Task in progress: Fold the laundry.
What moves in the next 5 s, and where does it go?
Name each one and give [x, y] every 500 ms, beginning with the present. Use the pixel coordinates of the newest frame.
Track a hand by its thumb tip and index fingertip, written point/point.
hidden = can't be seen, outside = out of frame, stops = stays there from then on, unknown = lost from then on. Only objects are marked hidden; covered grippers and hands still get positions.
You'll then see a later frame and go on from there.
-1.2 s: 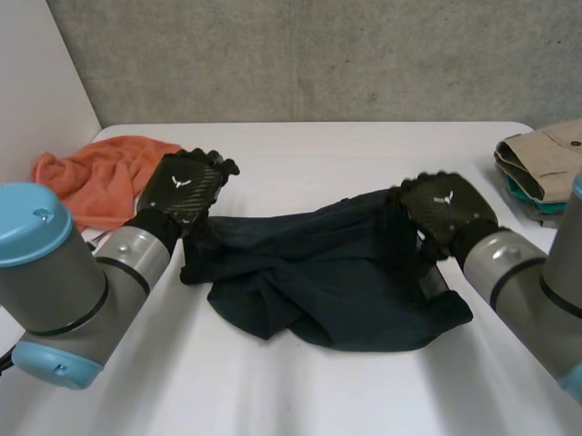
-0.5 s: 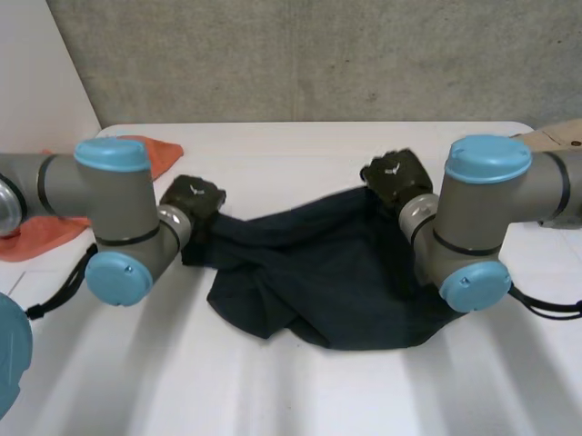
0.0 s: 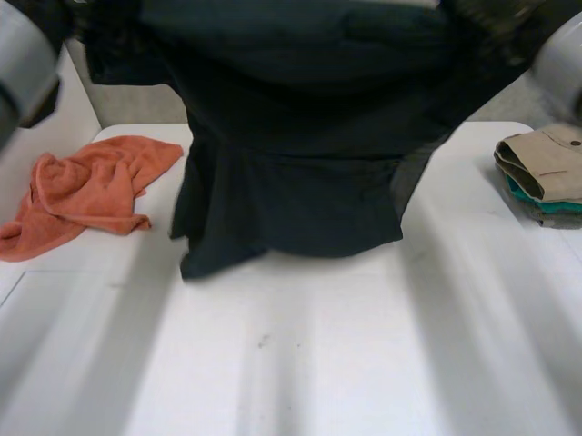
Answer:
dark navy shorts: [296, 123] [305, 165] [298, 247] [295, 243] [293, 229] [296, 189] [297, 170] [296, 169] [307, 241] [318, 313] [318, 313]
left robot hand: [120, 45]/[132, 20] [118, 29]/[132, 5] [196, 126]/[209, 45] [188, 241]/[207, 176] [176, 300]/[199, 250] [168, 162]/[185, 122] [187, 105]/[201, 70] [202, 192]/[221, 156] [212, 231]/[245, 168] [222, 271]/[268, 180] [269, 240]/[308, 195]
right robot hand: [468, 56]/[450, 20] [477, 53]/[457, 14] [415, 134]/[406, 84] [407, 236]/[389, 190] [409, 297]/[385, 255] [431, 188]/[411, 152] [422, 113]/[407, 84] [407, 178]/[393, 147] [436, 277]/[409, 243] [466, 377]/[426, 338] [459, 379]/[416, 339]

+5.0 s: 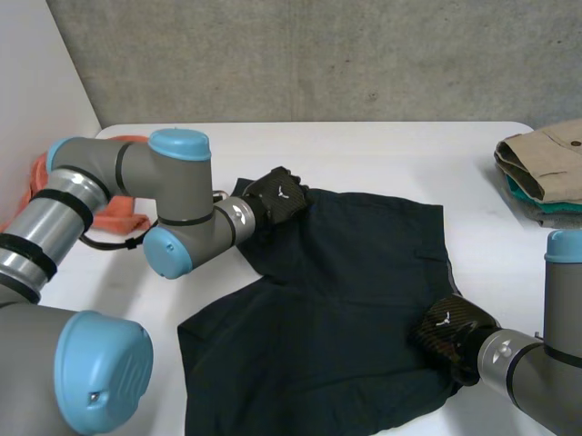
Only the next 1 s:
left robot hand: [269, 240]/[308, 195] [244, 244]/[266, 220] [206, 267]/[232, 215]
right robot hand: [459, 379]/[416, 339] [458, 381]/[416, 340] [448, 360]/[405, 313]

